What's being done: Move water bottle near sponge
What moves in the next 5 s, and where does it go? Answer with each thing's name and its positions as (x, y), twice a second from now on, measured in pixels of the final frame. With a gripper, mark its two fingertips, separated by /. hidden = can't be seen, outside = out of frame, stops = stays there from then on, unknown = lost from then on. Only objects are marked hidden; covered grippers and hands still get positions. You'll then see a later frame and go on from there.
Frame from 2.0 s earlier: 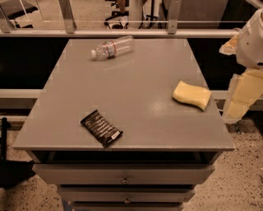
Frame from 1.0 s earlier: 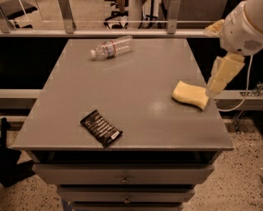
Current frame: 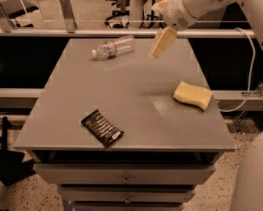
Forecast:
robot gripper with yellow fingers: (152, 57)/(152, 8) (151, 57)/(151, 8) (140, 53)/(146, 7) (124, 48)/(138, 7) (110, 44)/(130, 12) (108, 50)/(124, 19) (108, 56)/(121, 23) (107, 59)/(118, 27) (105, 60)/(115, 31) (106, 57)/(113, 36) (107, 55)/(111, 42)

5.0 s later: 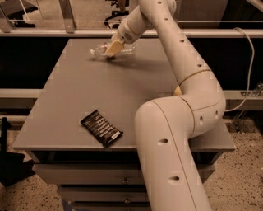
clear plastic water bottle: (114, 49) (121, 51) (127, 53) (136, 56) (148, 59) (162, 62) (169, 70) (170, 73) stops
robot gripper with yellow fingers: (107, 55)/(111, 42) (114, 55)/(117, 43) (120, 58)/(123, 45) (129, 60)/(131, 48) (140, 62)/(143, 49) (153, 65)/(156, 52) (159, 73)/(163, 60) (161, 76)/(165, 61) (162, 82)/(169, 56) (166, 86)/(177, 53) (175, 84)/(192, 51)

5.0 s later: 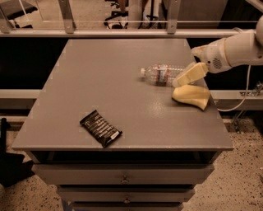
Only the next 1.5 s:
robot gripper with yellow fingers: (175, 84)/(192, 51) (196, 81)/(222, 47) (202, 79)/(231, 44) (202, 77)/(229, 41)

